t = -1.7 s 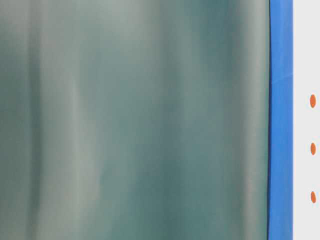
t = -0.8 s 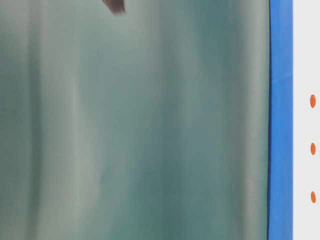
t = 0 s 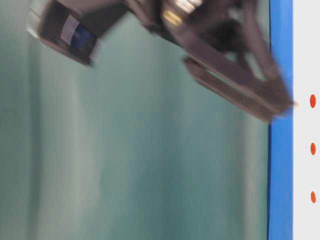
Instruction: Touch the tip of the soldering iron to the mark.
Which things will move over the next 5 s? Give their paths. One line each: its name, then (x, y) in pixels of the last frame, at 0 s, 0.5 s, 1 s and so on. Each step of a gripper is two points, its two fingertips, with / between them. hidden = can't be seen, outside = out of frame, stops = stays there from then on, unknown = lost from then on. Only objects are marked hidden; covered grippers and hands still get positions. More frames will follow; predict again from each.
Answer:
red-handled soldering iron: hidden hidden hidden hidden hidden (279, 135) (236, 126) (229, 121) (214, 118) (222, 113) (230, 108)
robot's right gripper: (255, 114)/(254, 115) outside outside outside outside (237, 110)/(238, 112) (218, 108)/(219, 110) (214, 111)/(213, 111) (197, 114)/(196, 113) (215, 101)/(213, 101) (222, 97)/(220, 97)

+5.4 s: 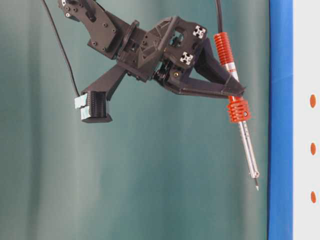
red-handled soldering iron: (237, 104) (253, 106) (278, 110) (288, 111) (288, 111) (289, 111) (276, 113) (230, 113) (203, 100) (207, 78) (208, 63)
robot's right gripper: (222, 97)/(220, 97) (232, 98)/(230, 98) (265, 105)/(262, 105) (272, 106)/(269, 106) (272, 106)/(269, 106) (272, 106)/(269, 106) (271, 107)/(268, 107) (207, 106)/(205, 105) (188, 103)/(186, 102) (194, 71)/(193, 72) (194, 55)/(193, 55)

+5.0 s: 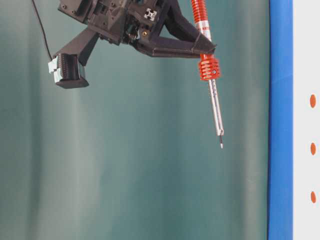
red-handled soldering iron: (209, 62) (209, 62) (237, 63) (265, 64) (289, 65) (289, 65) (289, 65) (289, 65) (245, 68) (213, 65) (216, 45)
robot's right gripper: (194, 55)/(193, 55) (194, 55)/(193, 56) (213, 56)/(211, 57) (262, 59)/(259, 59) (274, 61)/(271, 61) (274, 61)/(271, 61) (275, 61)/(272, 61) (276, 60)/(273, 61) (214, 65)/(212, 65) (199, 60)/(197, 60) (202, 12)/(200, 14)

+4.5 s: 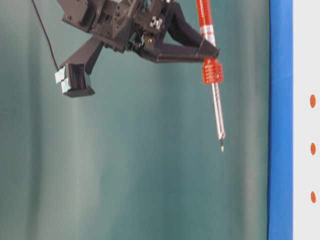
red-handled soldering iron: (211, 65) (216, 44) (220, 23) (234, 11) (262, 13) (290, 16) (295, 16) (296, 15) (286, 15) (261, 17) (236, 20)
robot's right gripper: (199, 58)/(197, 59) (202, 10)/(200, 12) (202, 2)/(200, 4) (229, 7)/(227, 9) (262, 13)/(259, 14) (281, 10)/(277, 12) (284, 9)/(281, 11) (284, 9)/(281, 10) (282, 6)/(279, 7) (269, 8)/(267, 10) (214, 14)/(212, 15)

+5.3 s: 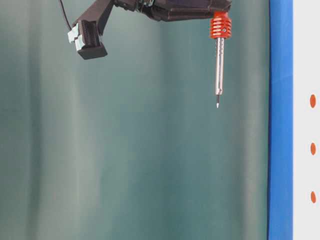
red-handled soldering iron: (221, 21) (241, 8) (263, 0) (285, 8) (302, 69) (309, 144) hidden hidden hidden hidden hidden
robot's right gripper: (210, 13)/(209, 14) outside outside outside (292, 63)/(285, 64) (304, 135)/(296, 132) outside outside outside outside outside

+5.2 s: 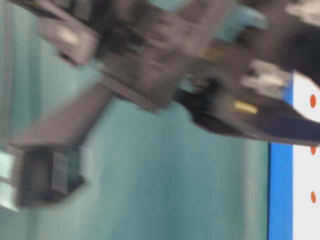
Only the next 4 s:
robot's right gripper: outside/(299, 139) (266, 162)/(236, 139) (224, 147)/(206, 127) (162, 34)/(160, 34) outside outside stops

